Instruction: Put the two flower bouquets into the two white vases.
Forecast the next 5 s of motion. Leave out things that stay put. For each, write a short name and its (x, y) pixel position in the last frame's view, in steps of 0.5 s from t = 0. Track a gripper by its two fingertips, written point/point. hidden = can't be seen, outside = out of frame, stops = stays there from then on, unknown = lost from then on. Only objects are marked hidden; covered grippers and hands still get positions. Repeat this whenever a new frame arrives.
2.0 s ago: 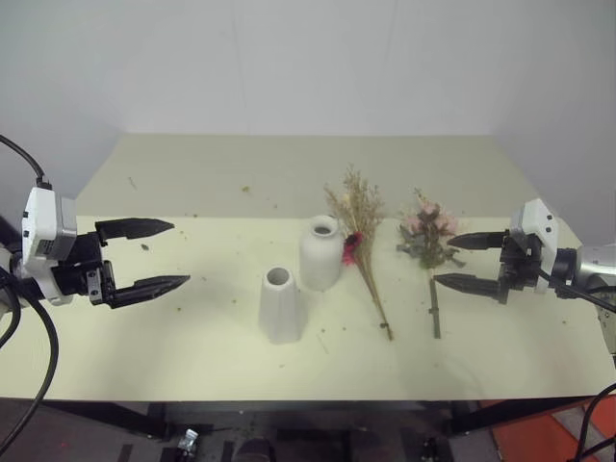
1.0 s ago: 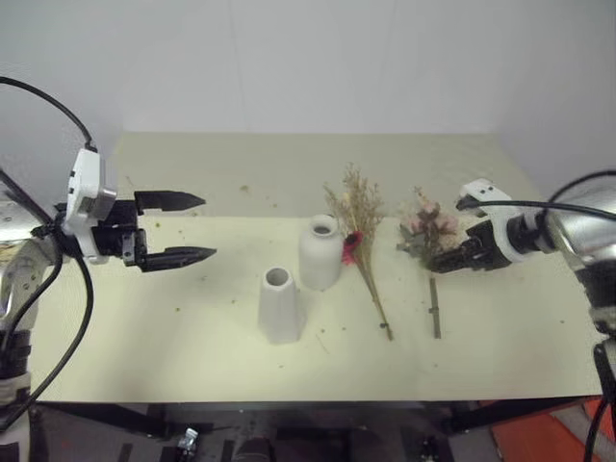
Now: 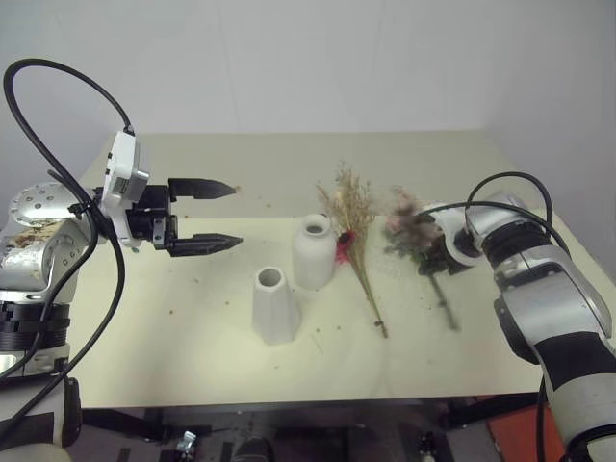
pink rose bouquet: (419, 242) (455, 140) (401, 51) (333, 58) (315, 62) (318, 61) (316, 67) (308, 101) (300, 134) (295, 154) (295, 154)
left gripper: (237, 191)/(244, 240) (232, 188)/(239, 235) (222, 192)/(234, 229) (219, 195)/(234, 229) (219, 196)/(234, 230) (219, 197)/(234, 231) (220, 197)/(234, 232) (221, 198)/(235, 232) (222, 198)/(236, 233) (222, 198)/(238, 234) (237, 204)/(247, 244)
right gripper: (421, 267)/(419, 272) (443, 186)/(441, 191) (374, 108)/(371, 112) (317, 126)/(314, 131) (305, 135)/(302, 140) (308, 134)/(305, 139) (308, 139)/(304, 146) (321, 162)/(311, 180) (333, 185)/(317, 213) (359, 220)/(337, 242) (360, 264)/(351, 277)

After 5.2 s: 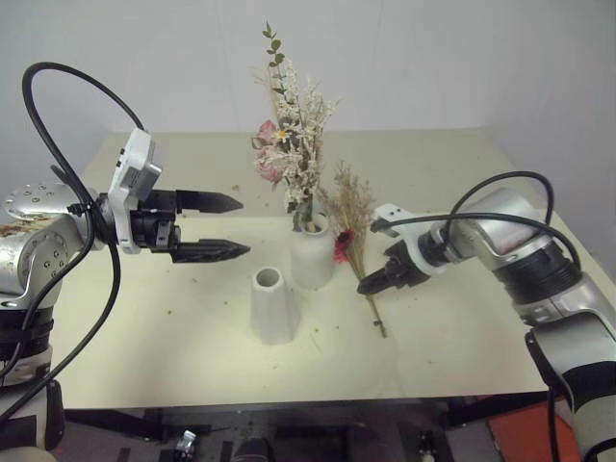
red flower and dried grass bouquet: (351, 234) (357, 234) (397, 192) (422, 103) (363, 71) (318, 88) (274, 105) (246, 125) (224, 152) (255, 183) (280, 207)
left gripper: (244, 206)/(251, 248) (205, 249)/(206, 303) (190, 262)/(193, 321) (189, 259)/(195, 315) (192, 255)/(198, 309) (193, 256)/(199, 309) (194, 257)/(200, 310) (194, 257)/(200, 310) (194, 257)/(200, 310) (196, 254)/(202, 305) (201, 253)/(206, 303)
right gripper: (361, 281)/(357, 291) (355, 273)/(353, 281) (390, 228)/(388, 233) (394, 158)/(392, 162) (335, 125)/(331, 128) (294, 151)/(290, 155) (253, 177)/(249, 181) (242, 196)/(235, 208) (258, 214)/(242, 244) (289, 216)/(273, 259) (314, 211)/(301, 259)

